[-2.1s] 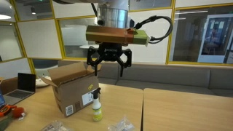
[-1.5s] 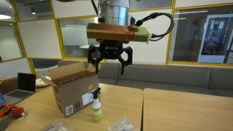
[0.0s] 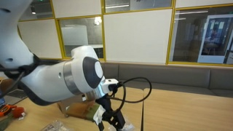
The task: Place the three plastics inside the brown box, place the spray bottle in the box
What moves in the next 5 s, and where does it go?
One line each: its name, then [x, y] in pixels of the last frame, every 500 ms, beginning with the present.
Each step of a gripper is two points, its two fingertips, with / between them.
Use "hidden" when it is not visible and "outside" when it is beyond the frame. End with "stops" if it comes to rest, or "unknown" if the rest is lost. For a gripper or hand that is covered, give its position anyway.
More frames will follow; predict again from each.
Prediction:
brown cardboard box: [72, 88] [72, 88] [72, 88] [72, 88] [72, 88] [72, 88] [72, 88] [71, 88] [69, 87] [67, 86] [66, 85]
small clear plastic piece: hidden hidden hidden hidden hidden hidden [114, 78] [105, 75] [94, 72] [86, 69] [85, 65]
gripper: outside/[103, 129] outside outside outside outside [132, 110]/[131, 109] [122, 82]/[120, 82] [106, 71]/[104, 71] [94, 67]/[93, 67] [88, 69]/[86, 69] [88, 64]/[87, 64]

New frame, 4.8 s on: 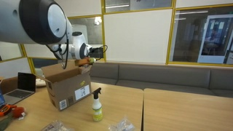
brown cardboard box: [66, 85] [66, 85] [66, 85] [66, 85] [66, 86] [68, 86] [70, 87] [73, 88] stops
small clear plastic piece: [85, 69] [84, 59] [79, 60] [75, 67] hidden hidden hidden hidden hidden hidden hidden
gripper: [88, 68]/[86, 68] [87, 58]/[86, 58] [81, 57]/[80, 58] [76, 66]/[74, 66] [73, 76]/[71, 76] [72, 85]/[66, 86] [79, 90]/[69, 92] [86, 88]/[76, 92] [94, 77]/[85, 80] [108, 58]/[99, 61] [121, 56]/[112, 60]

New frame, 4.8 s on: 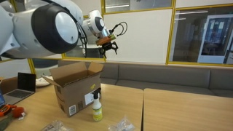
crumpled clear plastic bag: [122, 126] [122, 126] [122, 126] [122, 126] [122, 126] [122, 126] [122, 126] [122, 126] [121, 127] [119, 116] [115, 99]
gripper: [117, 54]/[107, 58] [125, 63]/[115, 67] [126, 81]/[116, 82] [129, 108]/[117, 106] outside/[117, 129] [125, 124]/[114, 117] [123, 127]/[111, 121] outside/[112, 125] [121, 130]/[116, 128] [121, 123]/[119, 123] [118, 101]/[116, 101]

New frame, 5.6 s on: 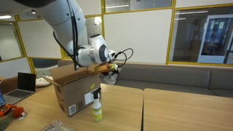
crumpled clear plastic bag: [111, 78] [103, 69] [93, 66] [84, 65] [82, 72] [81, 76] hidden hidden hidden hidden hidden
gripper: [113, 78]/[111, 78] [106, 66]/[105, 66] [94, 61]/[93, 62] [85, 66]/[84, 66] [85, 73]/[82, 74] [90, 76]/[81, 77] [92, 74]/[82, 76] [92, 74]/[82, 76] [98, 61]/[89, 65] [105, 59]/[94, 63] [107, 72]/[95, 76]

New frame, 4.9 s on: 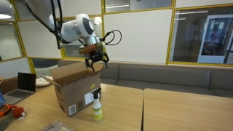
gripper: [107, 68]/[95, 72] [106, 86]/[92, 89] [99, 104]/[86, 105] [98, 121]/[84, 118] [97, 130]/[84, 124] outside outside outside outside outside outside

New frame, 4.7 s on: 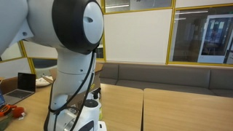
long clear plastic strip: hidden hidden hidden [86, 125] [99, 108] [101, 94] [99, 83] [97, 72] [95, 62] [92, 60] [88, 61]
gripper: outside outside outside [107, 121]/[105, 120] [116, 98]/[114, 98] [115, 77]/[113, 78] [108, 64]/[106, 64] [104, 55]/[102, 55] [97, 48]/[95, 49] [91, 45]/[90, 45] [86, 53]/[85, 53]

